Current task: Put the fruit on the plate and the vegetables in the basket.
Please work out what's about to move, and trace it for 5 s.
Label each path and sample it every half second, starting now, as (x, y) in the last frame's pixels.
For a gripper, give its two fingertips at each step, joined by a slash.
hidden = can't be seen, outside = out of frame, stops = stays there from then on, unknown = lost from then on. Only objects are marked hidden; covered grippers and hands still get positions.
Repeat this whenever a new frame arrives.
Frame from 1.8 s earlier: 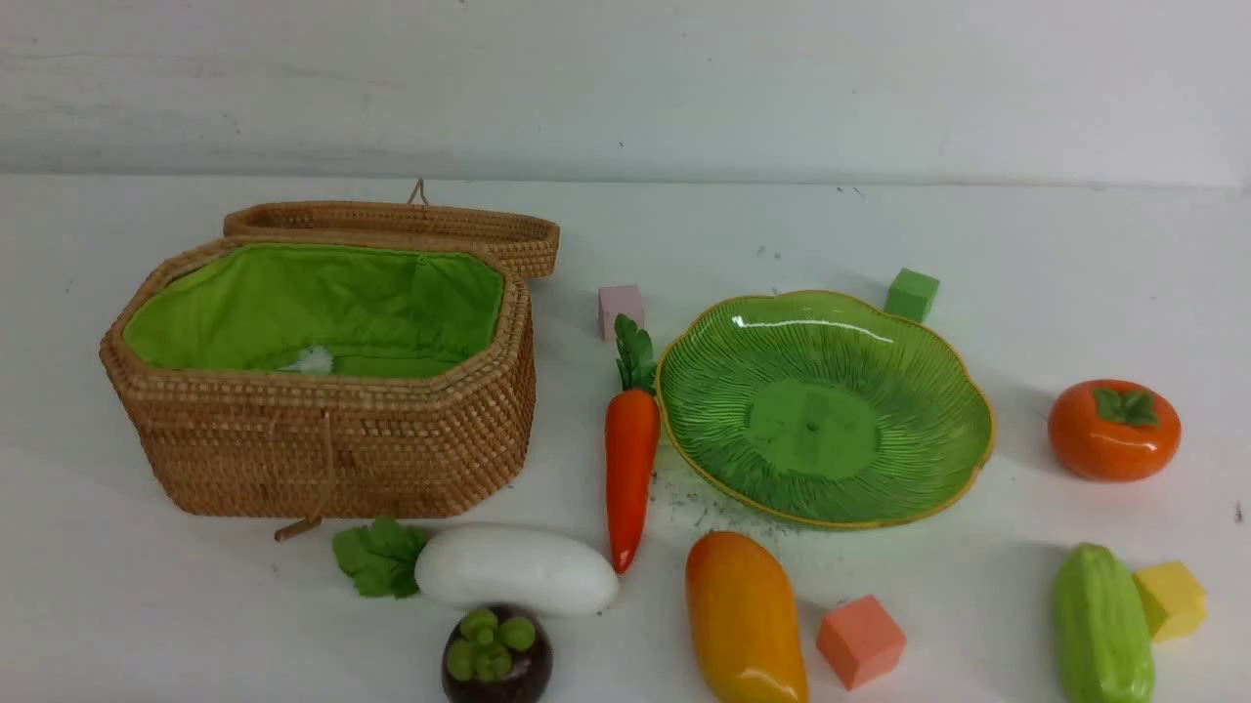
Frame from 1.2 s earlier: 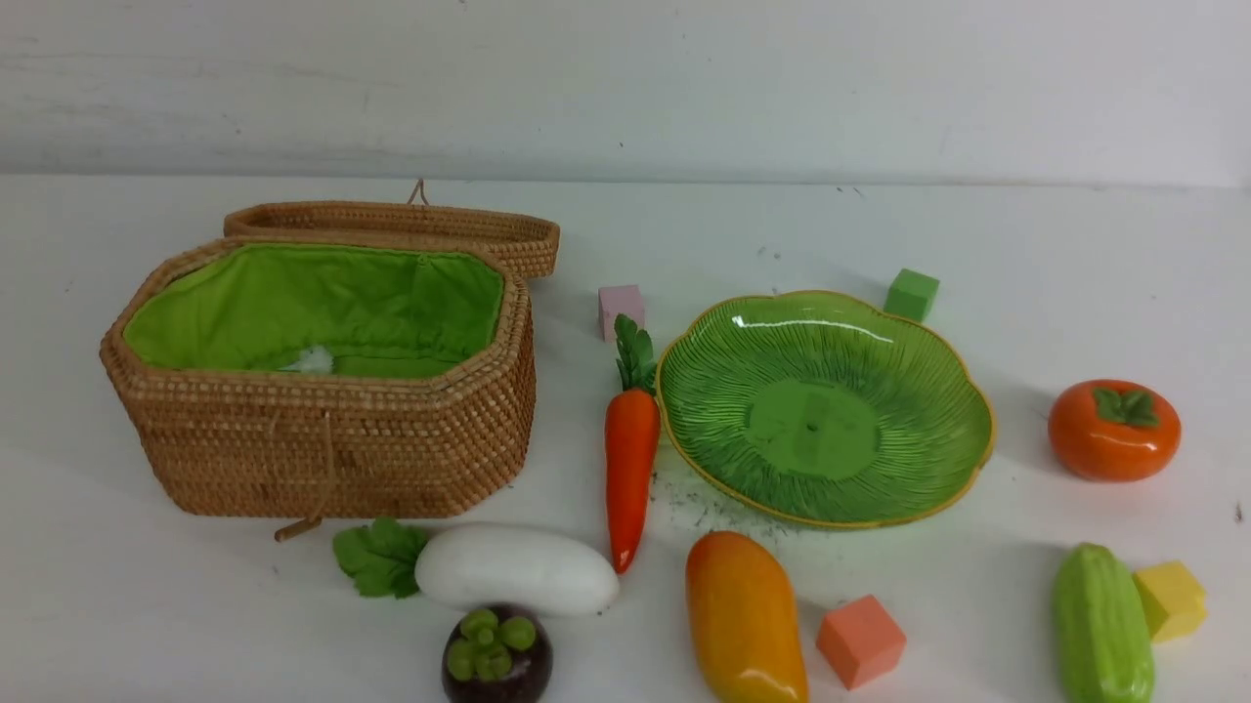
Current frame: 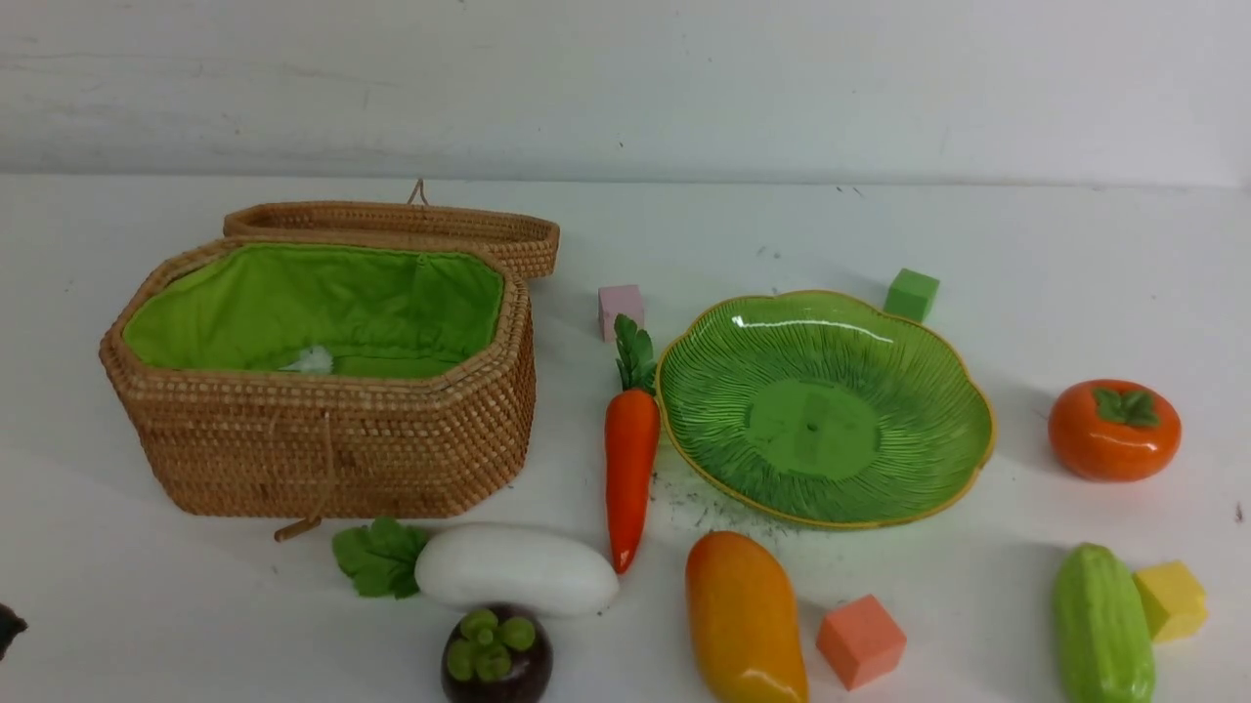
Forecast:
dark purple mangosteen: (497, 658) (497, 658) (497, 658) (497, 658) hidden hidden hidden (756, 394) (853, 398) (832, 445) (808, 434)
robot's left gripper: outside (131, 597)/(131, 597) outside (457, 676)/outside (452, 640)/(549, 697) (467, 662)/(547, 701) (419, 668)/outside (741, 311)/(824, 347) (831, 368)/(898, 405) (846, 347)/(917, 390) (695, 445)/(695, 445)

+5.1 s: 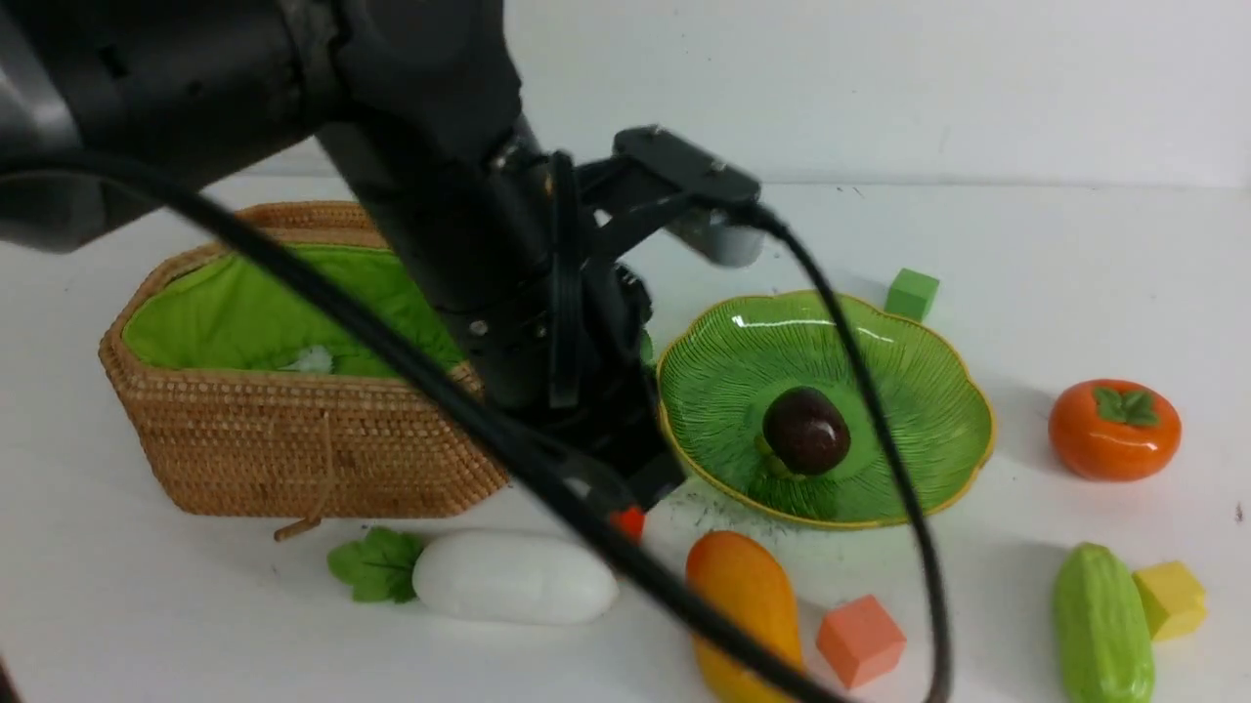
white radish with green leaves: (483, 572) (481, 574) (473, 585) (450, 558) (348, 320) (283, 264) (332, 355) (325, 371) hidden hidden hidden
robot's left gripper: (642, 482)/(642, 482) (538, 603)/(548, 633) (537, 497)/(549, 599) (522, 588)/(534, 662) (420, 248)/(443, 344) (317, 204)/(336, 283) (327, 195)/(358, 291) (444, 319)/(468, 331) (628, 494)/(677, 511) (613, 483)/(675, 513) (599, 484)/(661, 508)

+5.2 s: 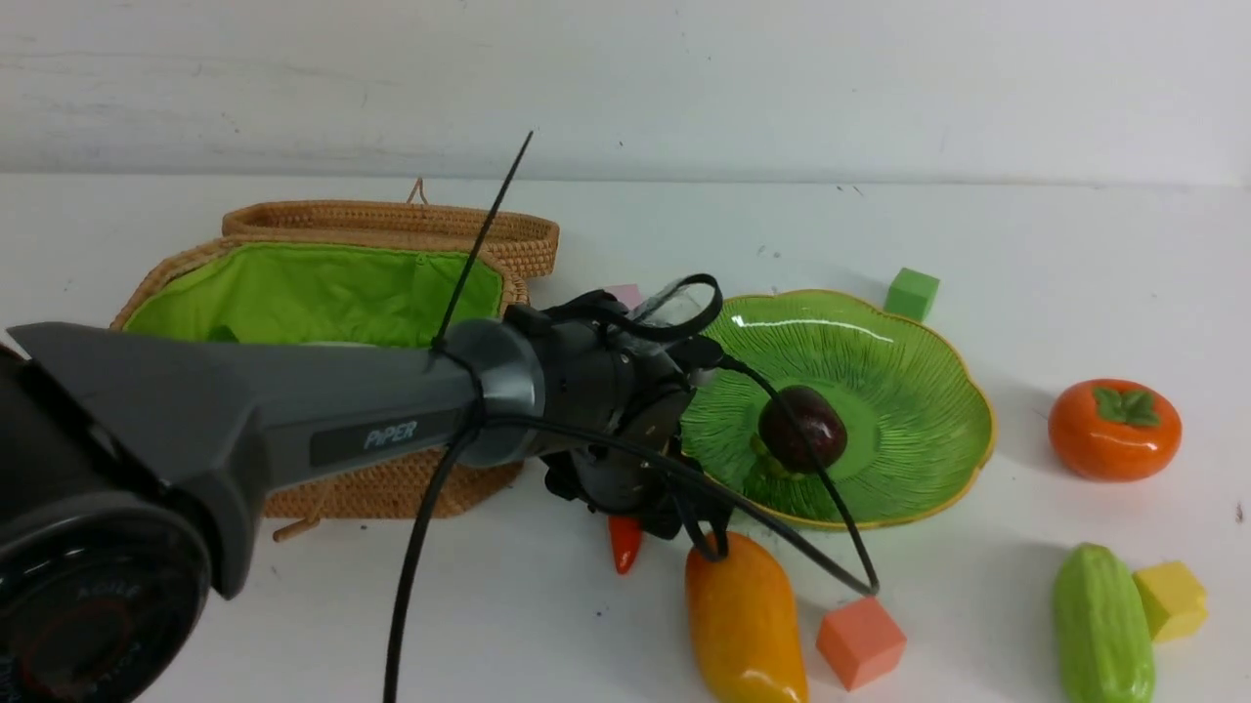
orange carrot: (629, 447) (629, 441) (610, 344) (567, 176) (352, 239) hidden hidden hidden hidden hidden hidden
yellow-orange mango: (745, 623) (745, 623) (745, 623) (745, 623) (745, 623) (745, 623) (745, 623) (745, 623) (744, 623) (739, 623) (764, 502)
robot's left gripper: (604, 496)/(661, 518) (601, 493)/(639, 506) (578, 389)/(620, 401) (453, 209)/(488, 256) (220, 267)/(232, 311) (204, 227)/(252, 316) (264, 183)/(264, 183) (98, 567)/(98, 567) (108, 547)/(108, 547) stops
robot's right gripper: outside outside outside outside outside outside (1201, 572)/(1225, 551) (836, 639)/(857, 631) (728, 665)/(825, 632) (689, 664)/(788, 635) (687, 690)/(770, 659)

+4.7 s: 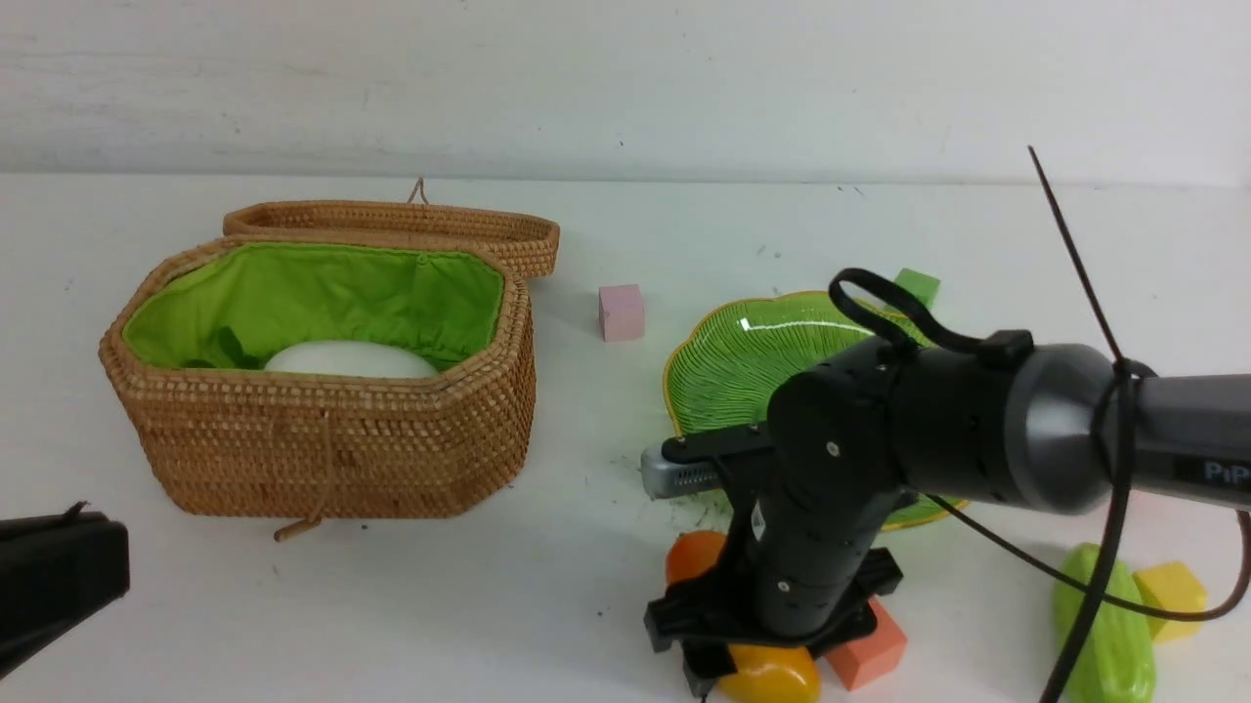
yellow-orange mango: (741, 623) (780, 422) (839, 287) (778, 383) (847, 374) (868, 365) stops
light green gourd: (1102, 629) (1102, 629) (1102, 629) (1102, 629) (1102, 629) (1102, 629) (1102, 629) (1098, 630) (997, 420) (502, 145) (377, 330)
robot's left gripper: (109, 547)/(109, 547) (113, 561)/(113, 561) (132, 404)/(132, 404) (169, 439)/(169, 439) (193, 500)/(194, 500) (224, 597)/(225, 598) (247, 662)/(248, 663) (245, 645)/(246, 647) (200, 499)/(202, 501) outside outside
robot's right gripper: (695, 680)/(783, 653) (664, 663)/(748, 632) (783, 336)/(864, 330) (746, 402)/(835, 396) (886, 336)/(953, 319) (1183, 552)/(1213, 553) (1049, 624)/(1153, 645) (1037, 655)/(1111, 669) (986, 506)/(1058, 518) (441, 166)/(507, 146) (316, 276)/(401, 228)

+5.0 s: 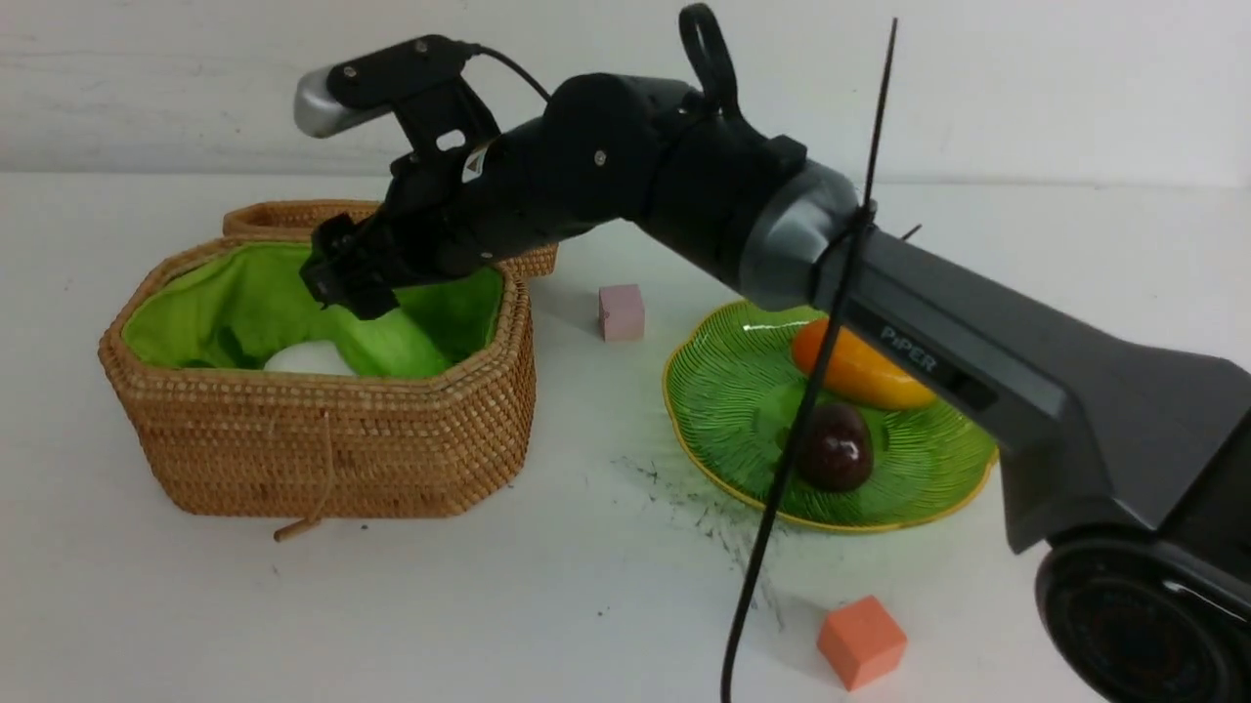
dark purple mangosteen: (829, 447) (829, 447) (829, 447) (829, 447) (829, 447) (829, 447) (829, 447) (844, 452) (859, 458) stops
light green gourd: (377, 330) (372, 348) (369, 359) stops
orange persimmon: hidden hidden (1114, 430) (1109, 426) (1090, 419) (1084, 358) (980, 300) (771, 371) (784, 363) (785, 351) (790, 369)
robot's left gripper: outside (71, 440)/(75, 441) (220, 521)/(224, 526) (219, 533)/(225, 540) (227, 566)/(232, 574) (229, 575)/(234, 584) (230, 586)/(236, 595) (235, 591)/(242, 602) (186, 517)/(194, 526) outside outside
robot's right gripper: (316, 276)/(401, 228) (601, 135)/(633, 121) (1172, 271)/(1184, 271) (1120, 390)/(1209, 447) (1076, 402)/(1140, 452) (1060, 387)/(1113, 430) (922, 259)/(982, 285) (758, 333)/(828, 336) (947, 236)/(1010, 235) outside outside

